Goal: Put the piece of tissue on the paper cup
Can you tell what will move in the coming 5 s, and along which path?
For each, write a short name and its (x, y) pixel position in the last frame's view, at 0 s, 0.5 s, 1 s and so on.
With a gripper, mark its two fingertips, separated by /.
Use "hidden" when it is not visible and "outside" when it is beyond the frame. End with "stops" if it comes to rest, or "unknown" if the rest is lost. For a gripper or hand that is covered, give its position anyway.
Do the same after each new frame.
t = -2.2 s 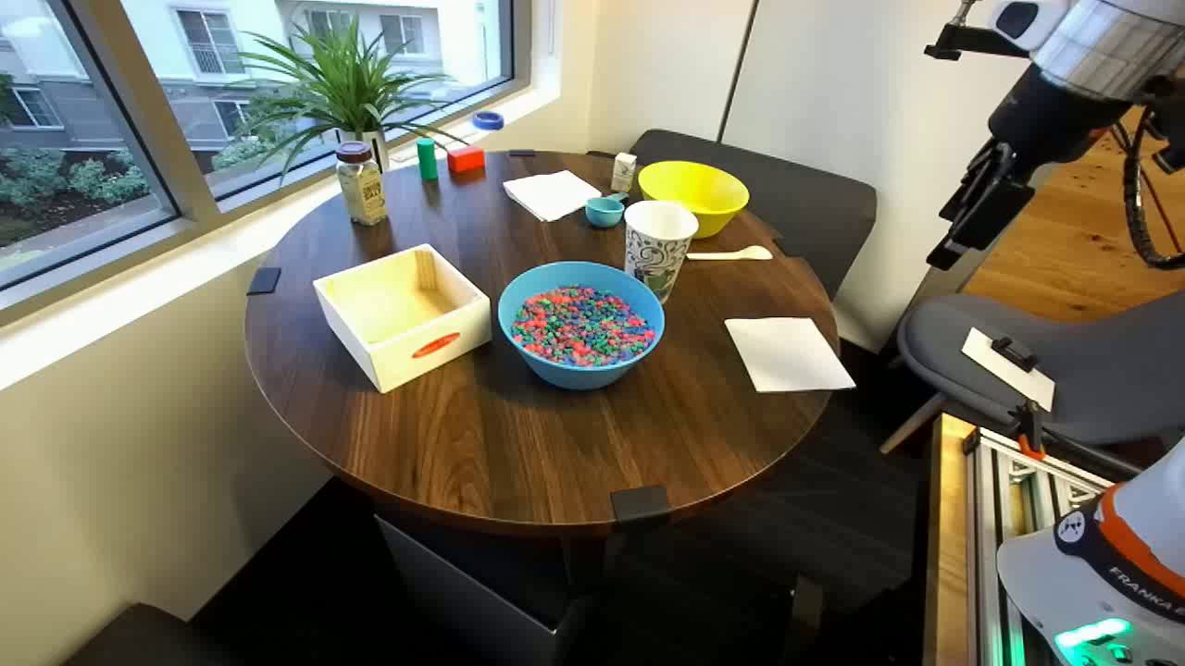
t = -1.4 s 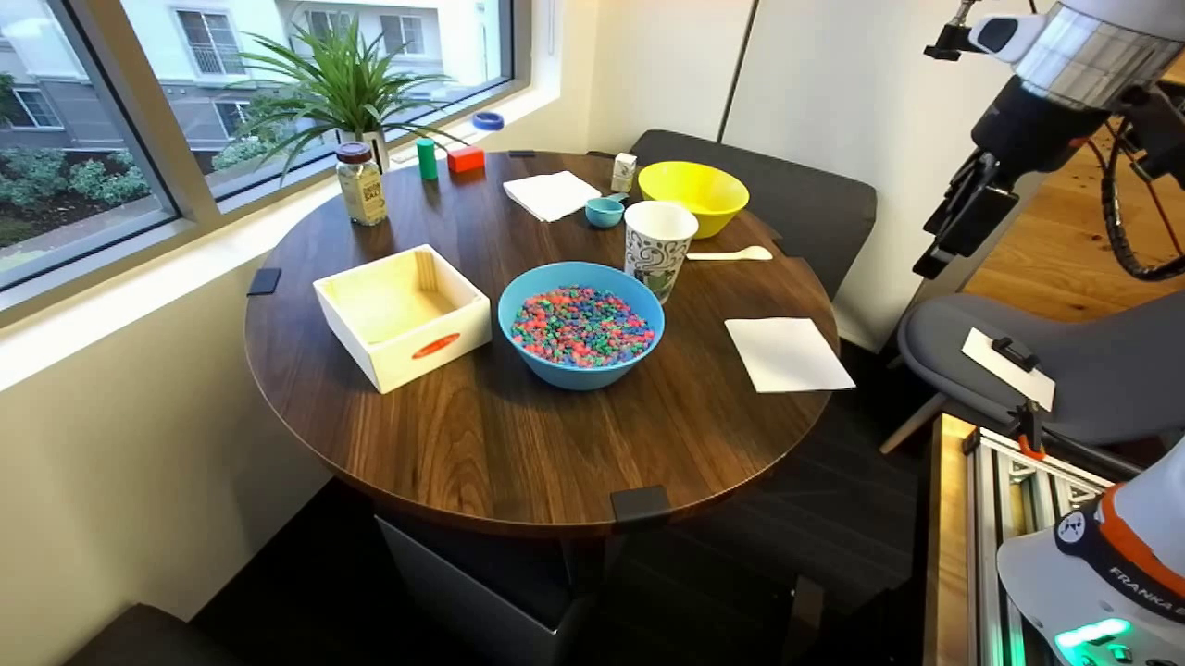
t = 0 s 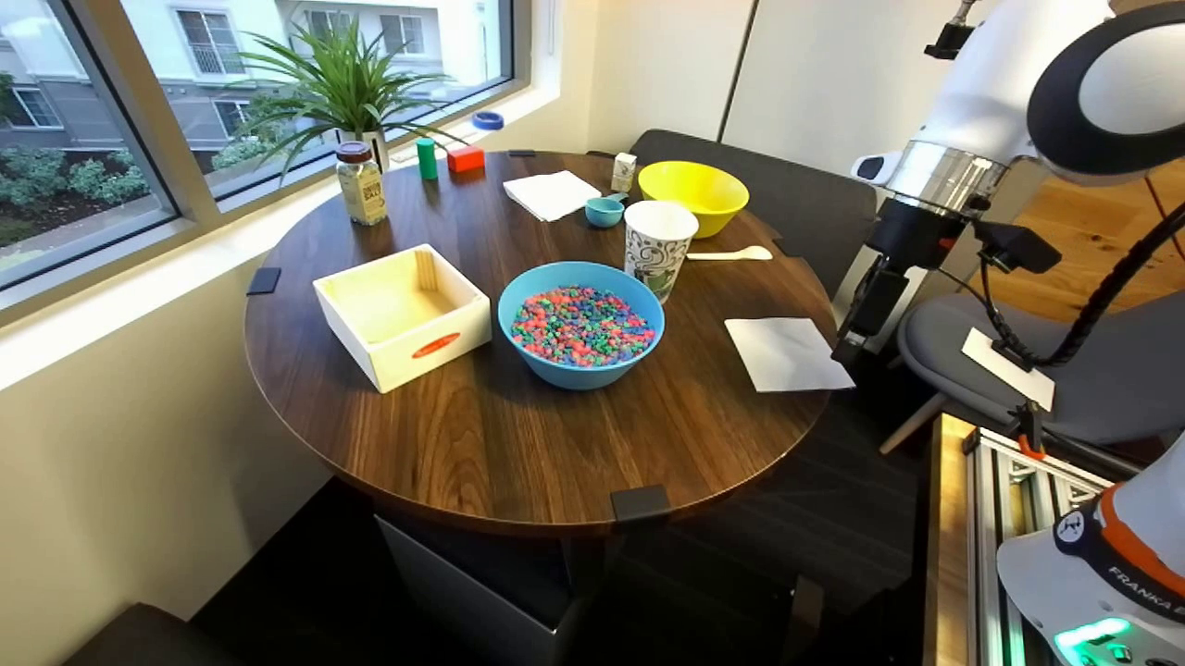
gripper: (844, 340)/(840, 362) (844, 352)/(836, 368) (867, 365)/(853, 377) (867, 374)/(852, 387) (860, 382)/(851, 389) (852, 383)/(852, 384) (850, 379)/(849, 379) (852, 374)/(846, 382) (858, 363)/(847, 376) (846, 368)/(838, 374) (845, 371)/(845, 371)

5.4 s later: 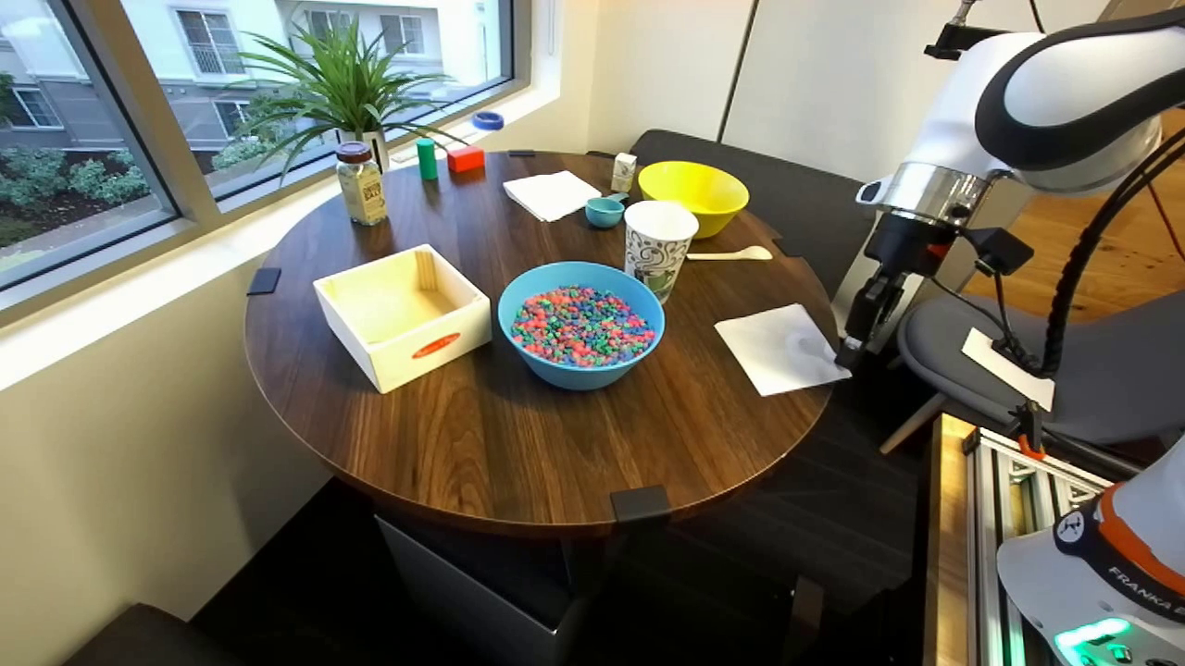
white paper tissue: (781, 350) (791, 330) (816, 313) (832, 267) (843, 200) (816, 126) (754, 117) (693, 128) (670, 146) (657, 166) (648, 181)
gripper: (844, 367)/(844, 368) (849, 338)/(849, 338) (878, 303)/(878, 303) (878, 287)/(878, 288) (884, 197)/(884, 197) (857, 108)/(857, 109) (776, 97)/(776, 97) (724, 115)/(724, 116) (700, 131)/(700, 131) (692, 155)/(692, 156) (696, 177)/(696, 178)

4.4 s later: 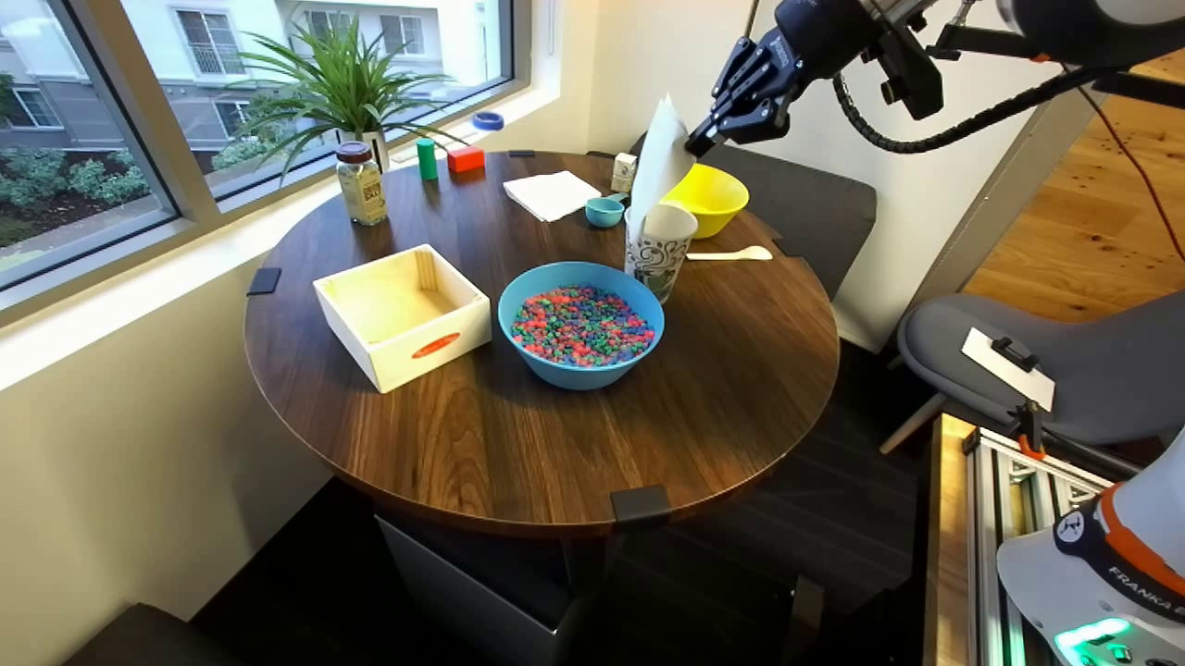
white paper tissue: (659, 163) (650, 178) (659, 186) (673, 195) (677, 206) (671, 215) (663, 218) (666, 218) (655, 218) stops
gripper: (691, 149)/(691, 150) (694, 173)/(695, 173) (712, 178)/(712, 179) (734, 186)/(734, 187) (737, 196)/(737, 197) (729, 201)/(730, 202) (723, 203)/(723, 203) (726, 204)/(726, 205) (725, 194)/(729, 218) (732, 169)/(736, 212) (787, 129)/(772, 155)

